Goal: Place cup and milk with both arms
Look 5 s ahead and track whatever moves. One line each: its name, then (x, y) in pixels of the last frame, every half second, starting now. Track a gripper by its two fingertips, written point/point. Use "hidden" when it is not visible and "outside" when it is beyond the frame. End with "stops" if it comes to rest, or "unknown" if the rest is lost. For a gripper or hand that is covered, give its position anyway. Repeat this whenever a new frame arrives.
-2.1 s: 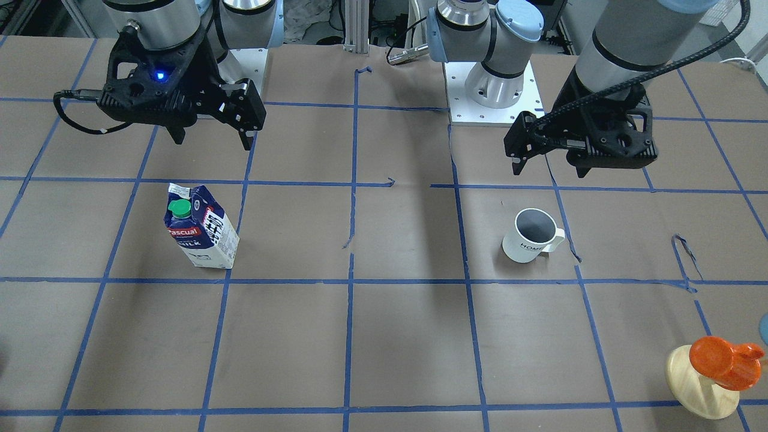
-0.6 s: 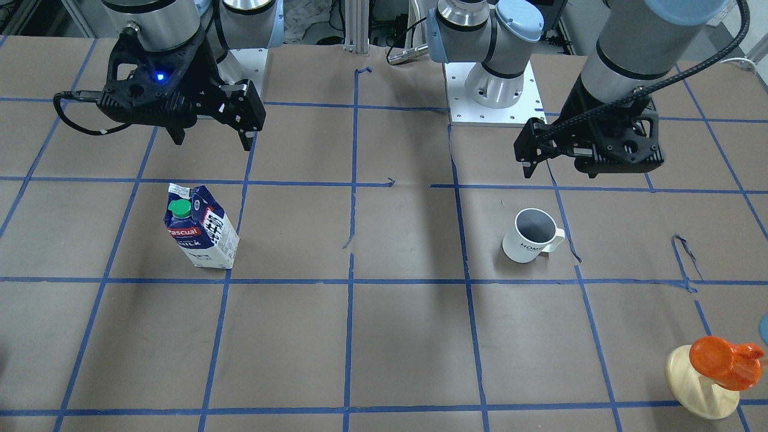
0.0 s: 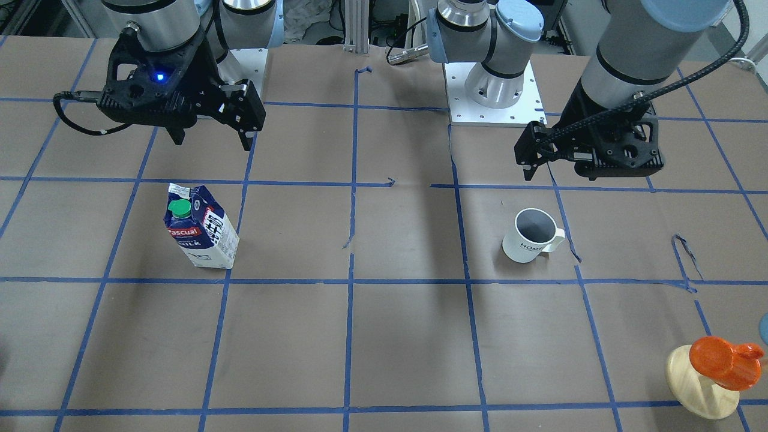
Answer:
white mug: (530, 236) (530, 236) (530, 236) (530, 236) (530, 236) (530, 236) (530, 236) (530, 236) (534, 241) (539, 248) (544, 254)
robot's left gripper: (587, 176)/(529, 177) (585, 178)/(528, 180) (587, 179)/(531, 185) (597, 180)/(544, 191) (610, 183)/(563, 199) (602, 193)/(563, 210) (570, 199)/(537, 215) (567, 210)/(535, 227) (561, 216)/(532, 232) (548, 227)/(540, 232) (554, 237)/(552, 238)
robot's right gripper: (247, 150)/(184, 144) (247, 149)/(184, 144) (247, 149)/(184, 144) (247, 149)/(184, 144) (247, 149)/(184, 144) (247, 150)/(184, 144) (242, 154)/(180, 147) (223, 168)/(164, 161) (212, 196)/(157, 190) (214, 208)/(162, 202) (209, 209)/(157, 203)

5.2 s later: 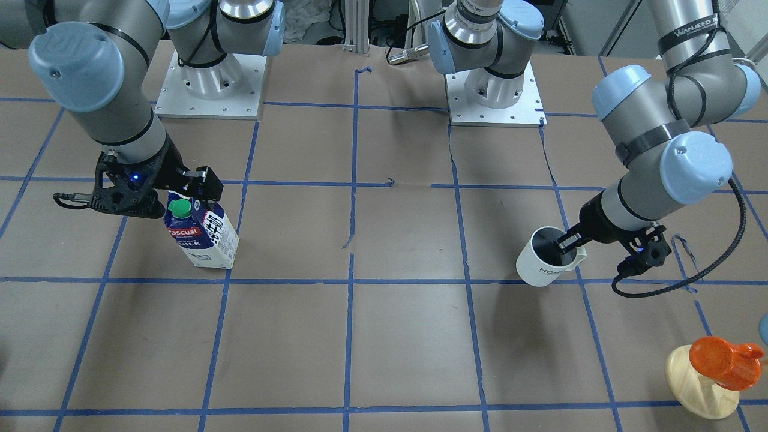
white mug: (546, 257) (494, 276) (446, 291) (406, 295) (367, 299) (359, 300) stops
blue and white milk carton: (203, 228) (203, 228) (203, 228) (203, 228) (203, 228) (203, 228) (203, 228) (203, 228) (200, 233) (228, 244) (270, 258)
robot's left gripper: (560, 244)/(558, 245) (529, 269)/(527, 269) (453, 286)/(451, 286) (404, 293)/(401, 294) (379, 290)/(377, 291) (388, 284)/(364, 297) (446, 295)/(402, 312) (523, 282)/(475, 293) (566, 236)/(515, 243) (593, 226)/(544, 235) (588, 219)/(535, 225)
robot's right gripper: (209, 209)/(157, 203) (208, 209)/(156, 203) (204, 194)/(147, 188) (228, 161)/(166, 154) (234, 160)/(172, 154) (230, 163)/(169, 156) (213, 193)/(158, 189) (215, 209)/(168, 205) (204, 212)/(179, 210) (213, 229)/(192, 228) (282, 234)/(261, 233)

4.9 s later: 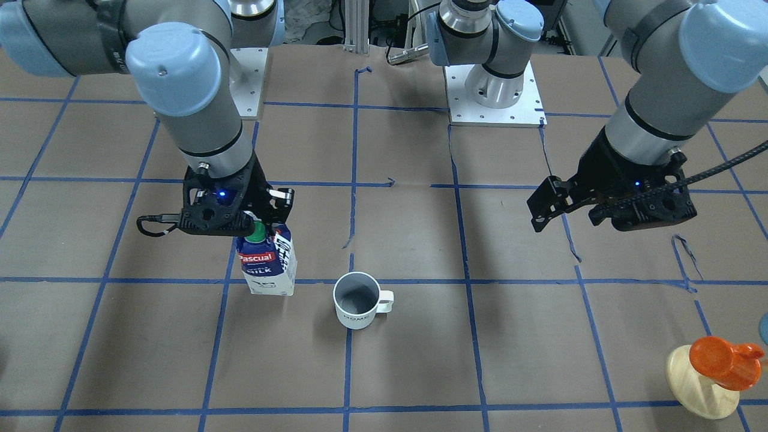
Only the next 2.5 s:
blue and white milk carton: (268, 256) (280, 268) (292, 280) (304, 292) stops
robot's left gripper: (589, 220)/(537, 227) (580, 217)/(526, 222) (575, 212)/(522, 216) (571, 205)/(517, 209) (577, 199)/(521, 203) (575, 193)/(519, 197)
robot's right gripper: (271, 233)/(250, 232) (305, 253)/(285, 253) (308, 269)/(288, 268) (309, 259)/(254, 257) (278, 191)/(216, 187) (246, 164)/(181, 159)

